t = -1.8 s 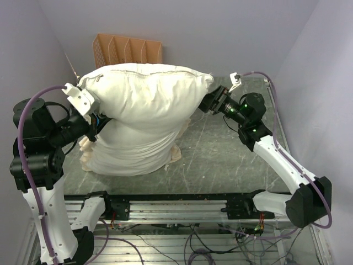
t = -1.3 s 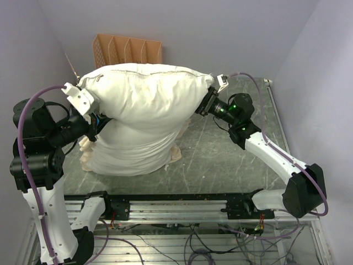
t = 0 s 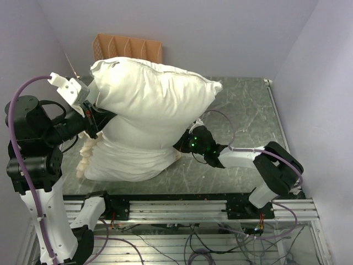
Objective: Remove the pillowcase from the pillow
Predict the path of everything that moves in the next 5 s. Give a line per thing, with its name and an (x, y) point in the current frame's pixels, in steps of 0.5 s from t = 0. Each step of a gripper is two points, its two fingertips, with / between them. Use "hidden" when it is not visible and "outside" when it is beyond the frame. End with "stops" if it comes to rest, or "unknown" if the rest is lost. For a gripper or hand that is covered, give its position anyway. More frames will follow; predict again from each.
white pillow: (147, 115) (145, 113) (138, 115) (137, 117) (138, 118) (141, 118) (154, 110) (158, 111) (164, 112) (186, 105) (193, 104)
cream ruffled pillowcase: (128, 158) (127, 156) (126, 161) (126, 162) (126, 162) (127, 161) (129, 149) (132, 146) (134, 145) (142, 128) (157, 126)
robot's left gripper: (116, 110)/(116, 110) (116, 109)/(116, 109) (115, 111)/(115, 112) (118, 115)/(118, 115) (120, 117)/(120, 117) (110, 109)/(126, 129) (99, 119)/(115, 134) (106, 116)/(114, 125) (107, 133)/(107, 133) (84, 154)/(84, 154) (81, 129)/(91, 145)
robot's right gripper: (173, 144)/(173, 144) (179, 135)/(188, 135) (195, 88)/(212, 79) (158, 89)/(171, 65) (131, 115)/(140, 85) (144, 88)/(145, 87) (181, 81)/(182, 80) (175, 87)/(176, 86) (184, 83)/(185, 82) (223, 68)/(224, 68) (213, 68)/(214, 67)

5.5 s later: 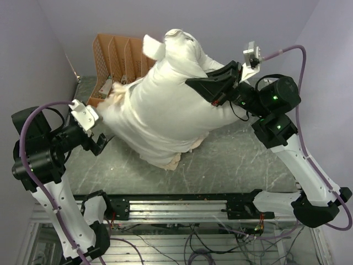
white pillow: (169, 103) (150, 128) (146, 123) (146, 122) (145, 119) (147, 111) (148, 111) (147, 109) (147, 101) (143, 93) (137, 110)
cream ruffled pillowcase: (145, 134) (134, 177) (133, 171) (134, 170) (134, 169) (132, 168) (132, 168) (130, 168) (121, 165) (119, 161) (117, 167)
robot's left gripper: (98, 113)/(115, 133) (114, 124)/(129, 146) (104, 101)/(119, 117) (125, 93)/(135, 108) (131, 103)/(131, 103) (127, 94)/(127, 94) (128, 95)/(128, 95) (126, 94)/(126, 95) (122, 76)/(122, 76) (119, 70)/(119, 70) (123, 93)/(123, 93)
robot's right gripper: (187, 79)/(187, 78) (155, 98)/(155, 96) (140, 84)/(141, 83) (137, 80)/(138, 79) (155, 93)/(170, 78) (187, 141)/(201, 137) (185, 136)/(193, 138) (179, 144)/(179, 144) (179, 157)/(179, 157) (176, 145)/(184, 144) (183, 82)/(204, 65)

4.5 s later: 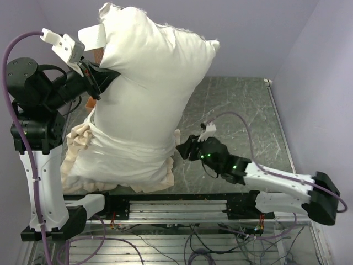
white pillow: (143, 93) (137, 110) (136, 117) (137, 120) (150, 121) (178, 117) (171, 120) (166, 123) (168, 120) (184, 109) (191, 102)
cream ruffled pillowcase: (119, 161) (117, 167) (117, 169) (117, 169) (124, 162) (139, 146) (132, 148) (131, 151) (130, 151) (123, 147) (115, 140)
robot's left gripper: (119, 70)/(119, 70) (123, 92)/(123, 93) (126, 106)/(127, 107) (129, 110)/(129, 111) (116, 104)/(130, 124) (99, 116)/(115, 132) (74, 133)/(87, 147) (71, 135)/(85, 148) (83, 150)/(83, 150) (63, 152)/(63, 152) (37, 148)/(37, 148)
robot's right gripper: (177, 146)/(183, 145) (183, 83)/(204, 66) (140, 89)/(158, 64) (134, 97)/(146, 70) (179, 75)/(180, 75) (206, 79)/(207, 78) (202, 84)/(203, 83) (201, 94)/(202, 92) (204, 87)/(205, 86) (222, 72)/(223, 72) (242, 61)/(244, 61)

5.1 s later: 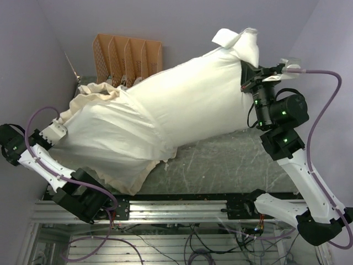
white pillow: (192, 101) (203, 96) (254, 89) (277, 88) (234, 86) (195, 89) (200, 119) (203, 117) stops
cream ruffled pillowcase: (114, 139) (114, 140) (114, 146) (117, 147) (124, 144) (128, 148) (126, 146) (128, 146) stops
robot's left gripper: (36, 148)/(36, 148) (30, 148)/(30, 148) (26, 147)/(26, 147) (58, 118)/(58, 118) (86, 89)/(104, 101) (88, 118)/(107, 129) (88, 120)/(108, 129) (88, 120)/(109, 124) (102, 137)/(121, 141) (106, 144)/(123, 148) (100, 142)/(119, 144)
robot's right gripper: (246, 59)/(248, 58) (267, 52)/(269, 52) (300, 42)/(302, 43) (285, 44)/(286, 44) (242, 33)/(243, 33) (235, 33)/(236, 34) (240, 89)/(254, 102) (265, 114)/(281, 129) (255, 138)/(273, 148) (246, 143)/(265, 148) (244, 142)/(263, 146)

